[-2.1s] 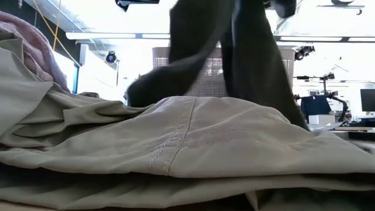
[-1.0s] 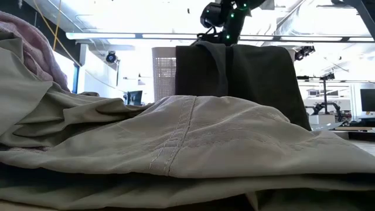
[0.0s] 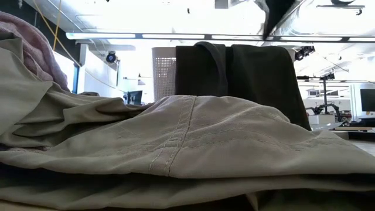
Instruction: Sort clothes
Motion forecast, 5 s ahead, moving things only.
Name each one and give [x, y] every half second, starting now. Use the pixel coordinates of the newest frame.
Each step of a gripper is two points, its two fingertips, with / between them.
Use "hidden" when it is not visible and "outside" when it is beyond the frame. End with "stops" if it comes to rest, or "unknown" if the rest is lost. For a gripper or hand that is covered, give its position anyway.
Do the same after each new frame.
dark green garment: [239, 82] [237, 82] [223, 79] [203, 73] [211, 57] [227, 59] [224, 84] [221, 66] [221, 56] [210, 56] [204, 68]
left gripper: outside outside [143, 30]/[139, 32] [178, 79]/[175, 80] [169, 52]/[166, 53] outside outside outside outside outside outside
right gripper: [263, 40]/[266, 38] [290, 111]/[300, 110] [223, 87]/[231, 94] [193, 81]/[196, 84] [186, 59]/[189, 62] outside [217, 81]/[222, 82] [218, 39]/[223, 40] [217, 13]/[222, 15] outside [183, 19]/[187, 21]

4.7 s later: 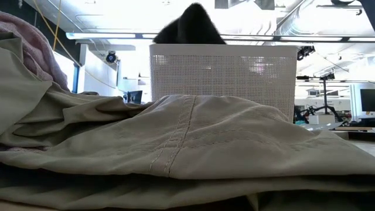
dark green garment: [202, 56] [205, 76] [222, 86] [227, 89] [228, 91] [232, 92] [237, 93] stops
khaki garment: [167, 147] [167, 147] [167, 147] [167, 147] [167, 147] [167, 147] [167, 147] [168, 145] [169, 142] [175, 116] [187, 53]
white perforated basket: [223, 91] [223, 91] [228, 91] [230, 91] [231, 91] [235, 91] [240, 91] stops
left gripper: outside outside outside outside outside outside [132, 4]/[129, 9] [126, 4]/[123, 9] [115, 4]/[112, 8] [108, 7]/[104, 11] [104, 15]/[101, 19]
right gripper: outside [183, 19]/[187, 21] [218, 76]/[227, 78] [226, 89]/[234, 90] [226, 91]/[234, 92] outside outside outside outside [149, 123]/[158, 125] outside

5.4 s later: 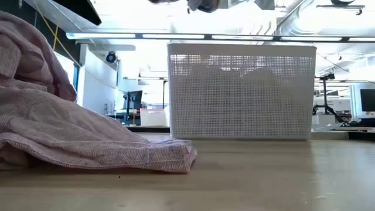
khaki garment: [196, 3] [224, 33] [243, 56] [246, 53] [245, 59] [242, 73] [242, 74] stops
left gripper: [101, 22]/[98, 25] [112, 18]/[109, 22] [120, 21]/[117, 24] [118, 24]/[115, 27] [117, 24]/[115, 28] [118, 23]/[115, 27] stops
right gripper: outside [222, 26]/[228, 27] [234, 76]/[240, 77] [224, 47]/[234, 50] [237, 68]/[248, 70] [246, 91]/[255, 92] [251, 94]/[260, 95] [256, 96]/[265, 97] [237, 79]/[245, 81] [218, 61]/[226, 63] [231, 67]/[240, 69]

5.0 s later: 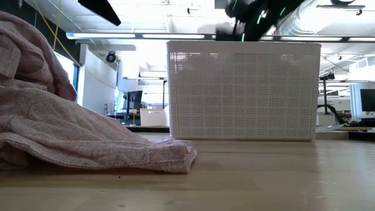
pink checked shirt: [59, 115] [59, 115] [59, 116] [61, 120] [70, 134] [114, 83] [216, 26] [250, 30] [238, 44] stops
left gripper: [121, 22]/[118, 26] [118, 25]/[115, 28] outside outside [23, 113]/[17, 115] outside outside [226, 50]/[214, 53] outside outside outside
right gripper: [231, 67]/[240, 69] outside outside outside outside outside outside outside outside outside [245, 60]/[254, 63]

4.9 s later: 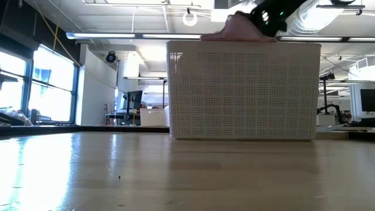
pink checked shirt: [239, 43] [245, 39] [245, 39] [244, 41] [239, 30] [234, 16] [252, 34] [255, 50] [254, 50] [250, 48] [236, 51]
left gripper: outside [159, 15]/[155, 17] [131, 15]/[127, 17] [125, 13]/[120, 15] stops
right gripper: [246, 62]/[255, 64] [240, 53]/[249, 56] [217, 41]/[230, 46] [220, 62]/[227, 64] outside outside [245, 21]/[251, 22] [240, 56]/[246, 59] [233, 17]/[239, 22] [254, 49]/[262, 52] [251, 67]/[260, 69]

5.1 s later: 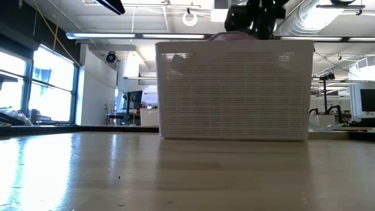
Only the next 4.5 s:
pink checked shirt: [233, 52] [238, 47] [241, 46] [251, 42] [251, 42] [254, 41] [255, 40] [253, 40] [257, 39] [259, 39]
white perforated basket: [235, 90] [237, 90] [240, 89] [248, 87] stops
left gripper: [125, 12]/[121, 15] [125, 12]/[121, 15] [125, 12]/[121, 15] [125, 12]/[121, 15] [125, 12]/[121, 15] [125, 12]/[121, 15] [125, 13]/[121, 16] [127, 15]/[122, 18] outside [67, 9]/[61, 9]
right gripper: [249, 70]/[258, 72] [202, 14]/[206, 21] [234, 66]/[243, 67] [235, 57]/[244, 59] [237, 50]/[245, 53] [234, 50]/[243, 53] [237, 51]/[245, 54] [260, 50]/[269, 51] outside [329, 15]/[335, 16]

